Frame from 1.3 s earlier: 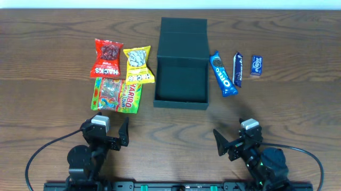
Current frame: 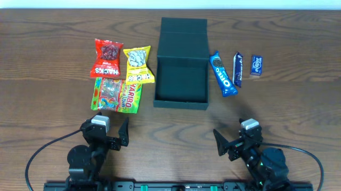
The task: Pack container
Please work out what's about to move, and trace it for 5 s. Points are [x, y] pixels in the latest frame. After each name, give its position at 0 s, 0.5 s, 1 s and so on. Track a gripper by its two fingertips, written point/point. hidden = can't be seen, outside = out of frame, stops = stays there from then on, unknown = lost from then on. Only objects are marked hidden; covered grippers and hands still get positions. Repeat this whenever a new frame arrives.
green Haribo bag: [116, 95] [116, 95] [116, 95] [116, 95] [116, 95] [116, 95] [116, 95] [115, 99] [113, 102] [122, 96] [157, 89]
left gripper: [100, 112]/[128, 117] [100, 111]/[127, 115] [100, 110]/[127, 114] [100, 109]/[126, 112] [80, 74]/[110, 76] [91, 82]/[120, 82] [98, 89]/[126, 89] [103, 93]/[122, 92] [108, 97]/[117, 95] [113, 90]/[117, 95] [148, 85]/[148, 92]

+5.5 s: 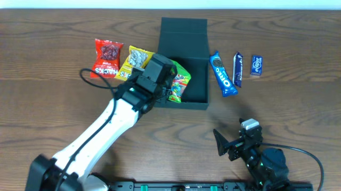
green Haribo bag: [174, 81] [184, 85] stops
left gripper: [168, 79]/[168, 86] [180, 82]/[180, 90] [182, 75]/[179, 96] [168, 74]/[175, 98] [143, 79]/[168, 97] [133, 82]/[161, 99] [113, 80]/[139, 94] [102, 77]/[128, 91] stops
right gripper: [214, 129]/[241, 119] [214, 129]/[241, 119] [214, 129]/[241, 119] [213, 130]/[238, 120] [210, 130]/[234, 121] [206, 133]/[217, 127] [198, 112]/[204, 107] [192, 86]/[195, 87] [187, 79]/[188, 84] [181, 86]/[182, 90] [178, 83]/[179, 87]

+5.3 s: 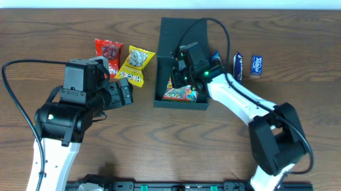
blue Oreo pack: [223, 74] [223, 74] [223, 74] [223, 74] [223, 74] [222, 73] [221, 73] [220, 74] [220, 74] [217, 65] [213, 54]
right gripper: [173, 77]/[174, 82] [171, 85]/[173, 89] [186, 72]/[190, 76] [215, 63]/[225, 63] [220, 73]/[236, 70] [218, 75]/[233, 71] [218, 71]/[235, 68] [220, 64]/[240, 62] [213, 75]/[230, 72] [210, 69]/[224, 66] [208, 58]/[219, 56]

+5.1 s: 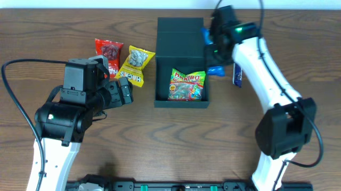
yellow Hacks bag: [135, 66] [135, 66] [135, 66] [135, 66] [135, 66] [135, 66] [135, 66] [136, 64] [142, 58] [159, 48] [193, 75]
blue Oreo pack: [212, 52] [187, 65] [163, 79] [165, 81] stops
left gripper: [103, 77]/[129, 91] [103, 79]/[129, 92] [103, 80]/[129, 94] [103, 80]/[129, 94] [103, 78]/[130, 90] [107, 68]/[134, 73] [116, 67]/[141, 71] [125, 65]/[143, 69] [136, 61]/[144, 64] [149, 52]/[152, 58] [184, 73]/[186, 80]
right gripper: [208, 56]/[218, 54] [182, 69]/[193, 68] [157, 82]/[167, 82] [165, 77]/[179, 78] [209, 51]/[222, 54] [232, 49]/[245, 53] [231, 49]/[244, 53] [231, 50]/[244, 54] [236, 49]/[249, 53] [248, 48]/[261, 52] [256, 47]/[268, 53]

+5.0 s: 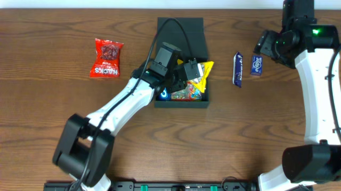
yellow Hacks bag: [193, 75] [190, 76] [189, 75] [187, 77] [187, 77] [186, 75] stops
left gripper: [184, 73]/[186, 80] [184, 74]/[186, 81] [179, 68]/[184, 87] [175, 69]/[181, 78] [183, 77]/[186, 81] [187, 76]/[190, 80] [172, 67]/[178, 70] [118, 44]/[134, 45] [108, 53]/[127, 53] [99, 60]/[120, 60] [103, 54]/[112, 54]

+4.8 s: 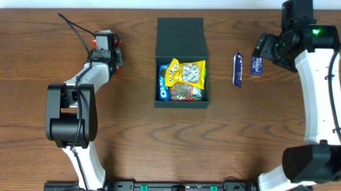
red Hacks bag: [107, 56] [115, 51] [162, 70] [189, 92] [191, 93] [189, 94] stops
left gripper: [103, 58]/[113, 58] [111, 53]/[119, 55] [156, 70]/[159, 77] [182, 90]/[184, 96] [185, 91]/[187, 98] [184, 92]/[185, 99] [183, 92]/[184, 100] [184, 90]/[185, 103] [183, 85]/[185, 98] [181, 88]/[184, 97] [181, 97]/[184, 102]
right gripper: [255, 51]/[267, 56] [259, 50]/[270, 55] [273, 50]/[284, 55] stops

